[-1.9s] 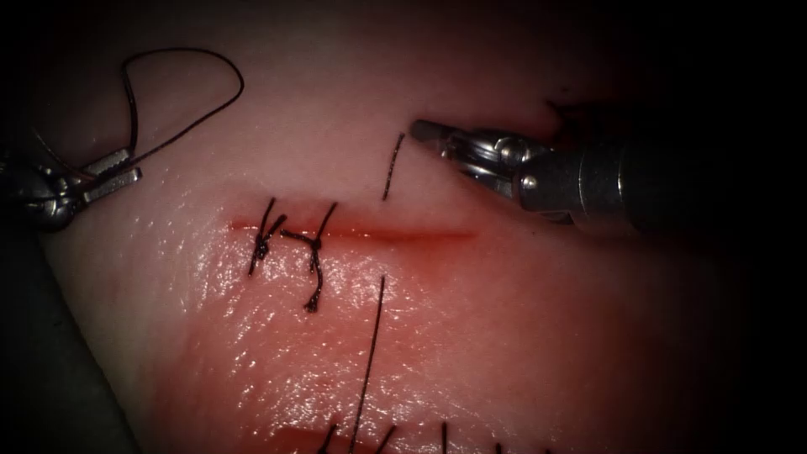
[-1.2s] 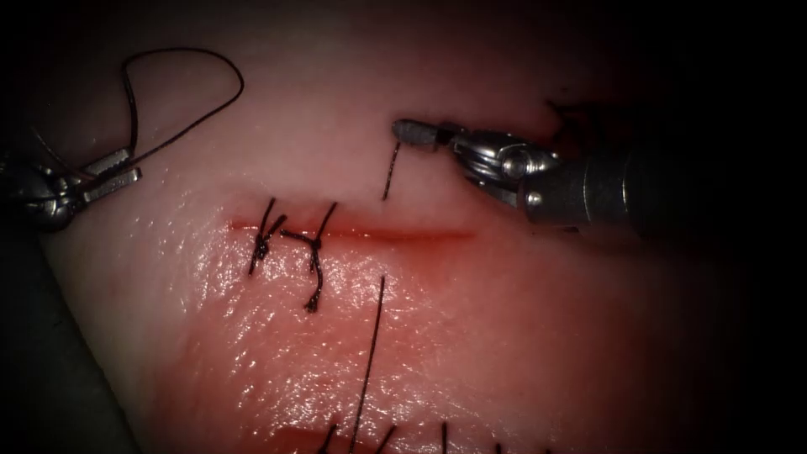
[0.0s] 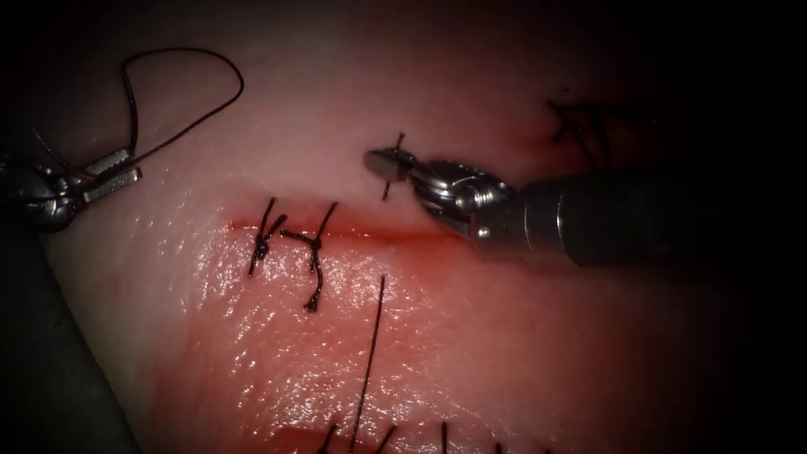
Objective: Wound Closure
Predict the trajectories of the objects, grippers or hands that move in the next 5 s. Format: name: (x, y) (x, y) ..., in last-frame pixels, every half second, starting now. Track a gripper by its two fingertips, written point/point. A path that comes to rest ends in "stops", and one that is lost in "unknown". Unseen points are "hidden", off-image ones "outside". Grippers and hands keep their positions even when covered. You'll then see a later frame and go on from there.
curved suture needle: (103, 145) (103, 145) (103, 145) (103, 145) (103, 145) (103, 145) (103, 145) (141, 164) (164, 132) (184, 98) (182, 78)
left gripper: (127, 153)/(140, 174) (127, 153)/(140, 174) (127, 153)/(140, 174) (127, 153)/(140, 174) (127, 153)/(140, 174) (129, 153)/(140, 174) (129, 153)/(140, 174) (166, 172)/(177, 192) (192, 143)/(199, 165) (212, 130)/(214, 151) (214, 118)/(211, 137)
right gripper: (364, 159)/(383, 150) (369, 137)/(375, 134) (392, 108)/(396, 103) (394, 102)/(399, 97) (397, 95)/(402, 91) (412, 100)/(458, 77) (431, 156)/(472, 124) (429, 166)/(470, 132) (440, 191)/(480, 154) (442, 204)/(480, 167) (437, 221)/(476, 181)

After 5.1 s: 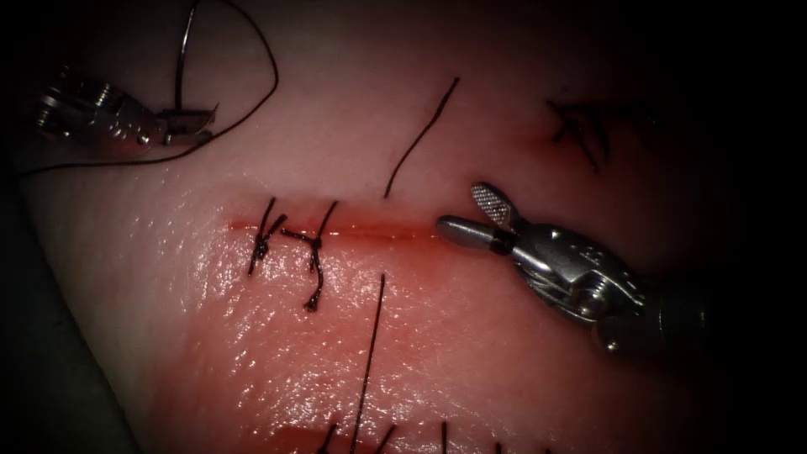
curved suture needle: (180, 74) (169, 93) (164, 102) (165, 103) (165, 105) (198, 125) (204, 144) (197, 161) (197, 176) (198, 192) (179, 193)
left gripper: (213, 115)/(209, 134) (196, 99)/(178, 154) (189, 90)/(168, 154) (188, 84)/(171, 141) (188, 78)/(175, 129) (242, 124)/(234, 154) (262, 151)/(256, 174) (257, 151)/(243, 207) (250, 142)/(228, 225) (242, 132)/(213, 243) (210, 93)/(182, 197)
right gripper: (436, 224)/(475, 184) (434, 233)/(473, 193) (431, 238)/(469, 198) (426, 239)/(464, 199) (421, 241)/(459, 201) (420, 244)/(458, 203) (420, 250)/(457, 208) (420, 254)/(457, 211) stops

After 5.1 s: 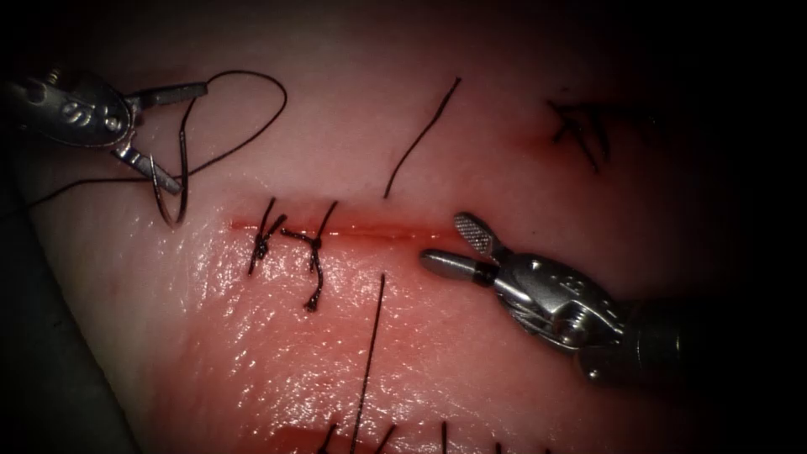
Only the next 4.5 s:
curved suture needle: (177, 193) (183, 257) (184, 274) stops
left gripper: (206, 88)/(178, 190) (206, 85)/(198, 119) (222, 132)/(218, 150) (243, 196)/(239, 218) (282, 258)/(272, 290) (336, 319)/(316, 367) (369, 354)/(345, 402) (388, 381)/(369, 415) (392, 400)/(387, 411) (387, 395)/(382, 405)
right gripper: (420, 257)/(456, 214) (416, 255)/(452, 213) (419, 251)/(456, 209) (424, 246)/(461, 204) (430, 237)/(467, 195) (436, 226)/(474, 183) (438, 225)/(475, 183) (438, 228)/(474, 187) stops

